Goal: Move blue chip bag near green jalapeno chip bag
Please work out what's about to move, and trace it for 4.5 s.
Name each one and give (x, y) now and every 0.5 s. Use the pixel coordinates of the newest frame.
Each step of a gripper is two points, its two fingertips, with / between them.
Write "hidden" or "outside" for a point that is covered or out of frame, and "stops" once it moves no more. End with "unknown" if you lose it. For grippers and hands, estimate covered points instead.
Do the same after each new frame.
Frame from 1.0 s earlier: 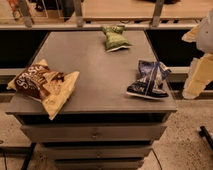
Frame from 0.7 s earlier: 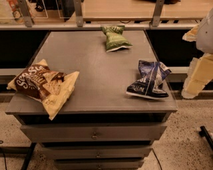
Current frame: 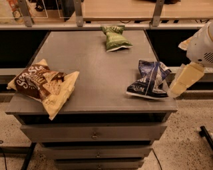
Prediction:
blue chip bag: (149, 80) (149, 81) (148, 82) (147, 82) (147, 80) (145, 78) (142, 66) (138, 54) (134, 46) (131, 43)
robot gripper: (171, 95)/(179, 46) (160, 96)/(168, 56) (149, 98)/(156, 66) (142, 97)/(148, 74) (142, 93)/(145, 79) (141, 89)/(142, 81) (138, 77)/(139, 69) (135, 64)/(136, 57) (131, 56)/(132, 49) (128, 52)/(129, 46)

